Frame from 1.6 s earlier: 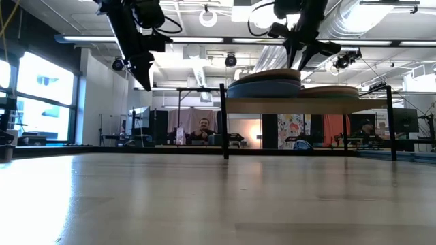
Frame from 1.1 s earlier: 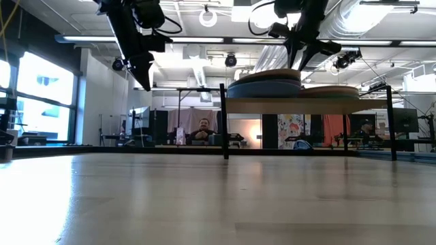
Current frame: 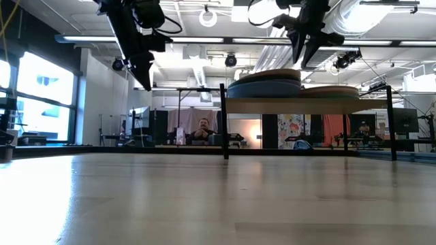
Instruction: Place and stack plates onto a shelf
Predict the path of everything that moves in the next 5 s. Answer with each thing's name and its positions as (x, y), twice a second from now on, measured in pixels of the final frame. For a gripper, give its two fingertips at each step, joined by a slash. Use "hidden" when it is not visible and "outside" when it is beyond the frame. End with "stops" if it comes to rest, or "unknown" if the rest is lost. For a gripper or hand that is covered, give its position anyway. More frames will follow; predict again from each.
robot's left gripper: (148, 90)/(150, 91) (150, 90)/(152, 91) (150, 90)/(151, 91) (143, 98)/(145, 96) (156, 95)/(160, 91) (191, 62)/(193, 56) (183, 71)/(185, 63) (150, 55)/(150, 47) (129, 63)/(127, 55) (121, 83)/(119, 76) (121, 84)/(118, 78)
robot's right gripper: (296, 64)/(303, 66) (294, 73)/(300, 75) (294, 69)/(300, 71) (288, 47)/(293, 49) (305, 34)/(308, 38) (329, 52)/(330, 57) (340, 59)/(340, 64) (341, 57)/(340, 63) (343, 61)/(342, 67) (343, 64)/(343, 70) (337, 72)/(337, 77)

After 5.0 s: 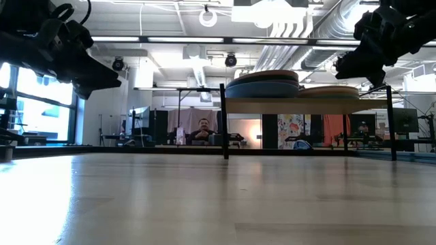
robot's left gripper: (121, 84)/(118, 78) (120, 86)/(117, 80) (121, 84)/(119, 76) (120, 88)/(118, 81) (120, 87)/(117, 83) (120, 81)/(116, 76) (119, 69)/(116, 63) stops
robot's right gripper: (337, 72)/(337, 77) (336, 73)/(336, 78) (321, 75)/(321, 80) (323, 86)/(323, 91) (327, 98)/(327, 102) (328, 96)/(328, 101) (336, 66)/(334, 72) stops

